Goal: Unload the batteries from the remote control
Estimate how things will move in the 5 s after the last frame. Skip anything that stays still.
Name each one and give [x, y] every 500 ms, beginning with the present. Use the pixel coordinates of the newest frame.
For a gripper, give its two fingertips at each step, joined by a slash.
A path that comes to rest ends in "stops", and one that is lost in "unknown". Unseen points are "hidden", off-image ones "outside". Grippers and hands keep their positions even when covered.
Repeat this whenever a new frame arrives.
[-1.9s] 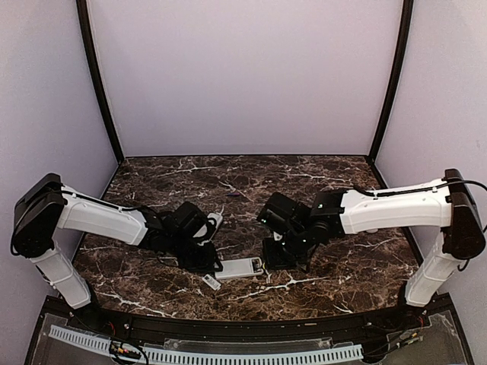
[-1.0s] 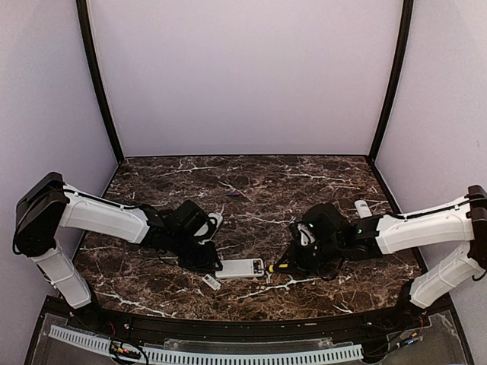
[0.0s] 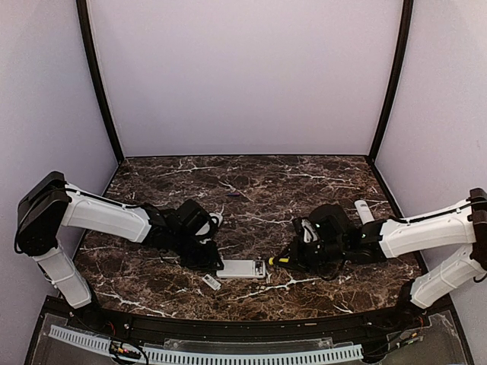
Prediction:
robot's left gripper: [217, 269]/[223, 268] [216, 268]/[223, 267] [210, 261]/[222, 262] [213, 261]/[225, 262] [214, 265]/[223, 265] [215, 267]/[223, 267] stops
robot's right gripper: [275, 261]/[278, 263] [277, 260]/[281, 262] [285, 252]/[288, 253] [279, 270]/[283, 270] [279, 269]/[283, 269] [275, 268]/[279, 269] stops

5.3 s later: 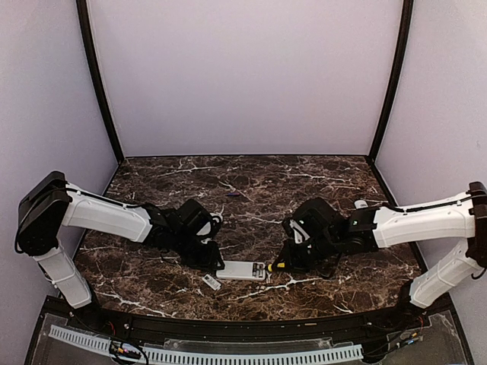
wide white remote control: [240, 271] [240, 271] [240, 271] [240, 271] [240, 271] [240, 271] [240, 271] [240, 270] [232, 274] stops
yellow screwdriver: [275, 266] [273, 266] [272, 265] [271, 264] [269, 262] [279, 259] [287, 263] [281, 265] [267, 255] [272, 247] [275, 247]
small dark battery: [256, 269] [256, 269] [256, 269] [248, 278] [235, 293] [221, 309] [213, 319] stops
robot's left gripper: [217, 268]/[224, 268] [217, 268]/[224, 268] [217, 268]/[224, 268] [217, 268]/[224, 268] [217, 268]/[224, 268] [212, 264]/[224, 265] [225, 246]/[239, 248] [227, 255]/[241, 257] [221, 267]/[234, 268] [214, 260]/[233, 266] [214, 268]/[234, 281]
robot's right gripper: [273, 268]/[277, 269] [271, 269]/[275, 269] [271, 267]/[275, 267] [271, 267]/[275, 267] [267, 264]/[271, 264] [274, 254]/[278, 254] [288, 264]/[292, 265] [281, 267]/[285, 268] [267, 258]/[271, 259] [271, 248]/[275, 248] [274, 248]/[278, 249]

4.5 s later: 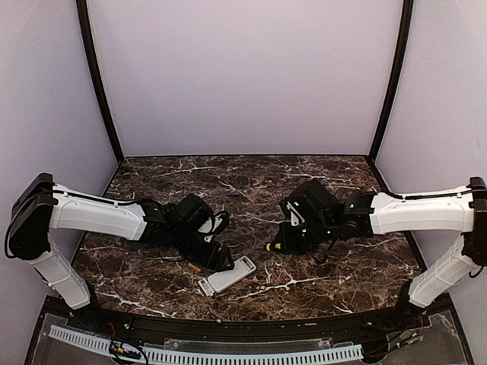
yellow screwdriver: [272, 246] [275, 247] [272, 253] [269, 261] [266, 260] [264, 259] [263, 259] [263, 259] [262, 261] [263, 260] [265, 263]
robot's left gripper: [213, 261]/[233, 267] [214, 269]/[234, 282] [213, 273]/[229, 287] stops
robot's right gripper: [272, 248]/[276, 248] [274, 248]/[278, 249] [275, 253]/[279, 253] [268, 261]/[272, 261] [265, 261]/[269, 260] [264, 260]/[268, 259] [263, 261]/[267, 259] [262, 262]/[266, 260] [261, 263]/[265, 262] stops

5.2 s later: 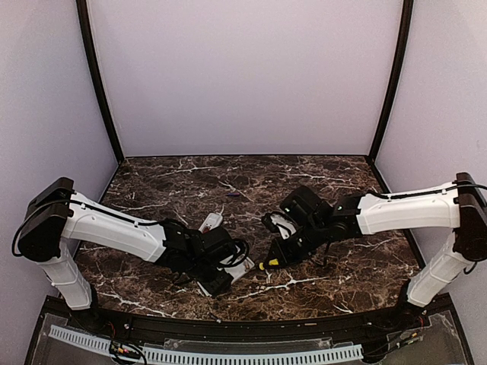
yellow screwdriver: [266, 265] [270, 257] [269, 258] [265, 258] [262, 258] [260, 256] [260, 254] [260, 250] [273, 239] [280, 236] [281, 247]
robot's left gripper: [214, 273]/[227, 285] [214, 272]/[227, 285] [214, 272]/[227, 284] [214, 272]/[227, 284] [214, 271]/[227, 284] [214, 271]/[227, 284] [214, 271]/[227, 284] [214, 271]/[227, 284] [218, 262]/[237, 279] [201, 225]/[225, 233] [139, 176]/[161, 171]
robot's right gripper: [265, 267]/[269, 266] [269, 259]/[273, 259] [269, 259]/[273, 259] [265, 258]/[268, 258] [261, 260]/[265, 260] [259, 257]/[263, 258] [259, 255]/[263, 255] [259, 252]/[263, 252] [264, 241]/[267, 241] [287, 238]/[290, 238] [281, 241]/[285, 242]

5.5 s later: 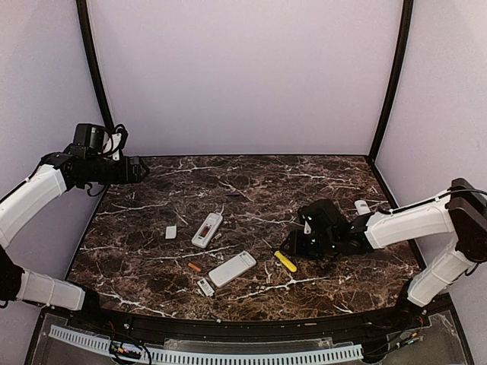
slim white remote control: [366, 216] [366, 216] [366, 216] [366, 216] [366, 216] [366, 216] [366, 216] [350, 214] [323, 210] [288, 215] [246, 229]
robot's left gripper: [126, 174]/[149, 171] [128, 170]/[151, 167] [123, 164]/[146, 162] [124, 164]/[146, 161] [126, 165]/[148, 162] [127, 165]/[148, 162] [128, 166]/[149, 163] [128, 167]/[150, 164] [133, 170]/[154, 168] [186, 190]/[202, 187] [217, 209]/[226, 203]
robot's right gripper: [282, 247]/[292, 249] [291, 229]/[314, 233] [341, 210]/[368, 220] [355, 212]/[379, 222] [359, 215]/[382, 221] [362, 217]/[376, 220] [361, 218]/[374, 221] [360, 218]/[371, 220] [345, 200]/[356, 202] [283, 215]/[293, 213] [244, 238]/[254, 230]

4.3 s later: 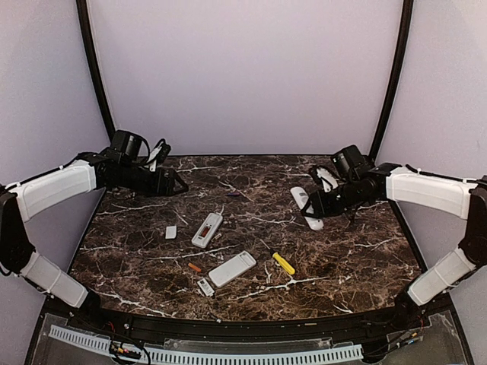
slim white remote control: [307, 208] [260, 225] [242, 227] [240, 227] [239, 226] [233, 216] [223, 201] stops
robot's left gripper: [169, 190]/[187, 188] [206, 199]/[217, 193] [223, 217]/[228, 209] [228, 220]/[230, 215] [229, 219]/[231, 215] [220, 209]/[222, 207] [210, 195]/[212, 194] stops
robot's right gripper: [303, 213]/[314, 211] [251, 235]/[261, 229] [240, 235]/[250, 225] [239, 237]/[248, 226] [240, 236]/[250, 225] [246, 210]/[269, 199] [248, 200]/[260, 205] [241, 203]/[251, 206] stops

